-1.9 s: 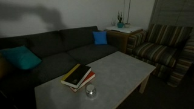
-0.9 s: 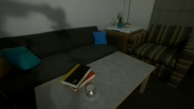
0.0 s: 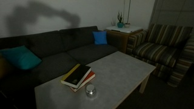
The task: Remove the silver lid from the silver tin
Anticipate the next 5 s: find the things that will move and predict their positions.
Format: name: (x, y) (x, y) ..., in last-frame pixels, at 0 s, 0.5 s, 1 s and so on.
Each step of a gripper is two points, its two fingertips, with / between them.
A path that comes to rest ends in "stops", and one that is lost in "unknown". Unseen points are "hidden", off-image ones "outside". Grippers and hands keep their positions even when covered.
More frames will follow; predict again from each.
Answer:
gripper: outside outside (82, 8)/(60, 1) (85, 21)/(66, 15) (94, 22)/(75, 20) (98, 45)/(83, 44) (99, 55)/(84, 53) (102, 59)/(89, 57) (100, 74)/(87, 72) (100, 73)/(88, 71) (96, 78)/(85, 77)

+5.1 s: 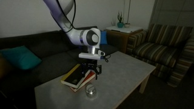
gripper: (96, 79)/(85, 77) (97, 84)/(86, 82) (97, 86)/(86, 84) (97, 84)/(86, 83) (95, 88)/(85, 86) (95, 88)/(86, 86) (93, 90)/(84, 86) (91, 90)/(82, 86) (91, 91)/(82, 88) (91, 91)/(82, 88) (93, 92)/(85, 88)

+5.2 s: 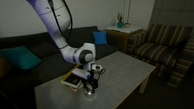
silver lid: (89, 89) (88, 89) (87, 88) (87, 88) (87, 88) (88, 88) (90, 88) (92, 88) (88, 90) (82, 92) (75, 94)
gripper: (94, 92)/(85, 88) (89, 91)/(82, 88) (90, 91)/(82, 88) (90, 90)/(82, 86) (91, 89)/(82, 86) (92, 88)/(84, 86) (95, 89)/(88, 87) (97, 89)/(89, 87) (95, 88)/(88, 87) (92, 86)/(85, 85) (80, 92)/(72, 91)

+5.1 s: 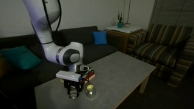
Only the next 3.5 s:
silver lid: (73, 95) (79, 98) (85, 101) (88, 102) stops
gripper: (78, 95)/(70, 93) (83, 105)/(75, 102) (90, 104)/(82, 102) (92, 102)/(84, 101) (95, 103)/(84, 101) (95, 103)/(84, 101) (93, 104)/(83, 102) (89, 105)/(78, 103)

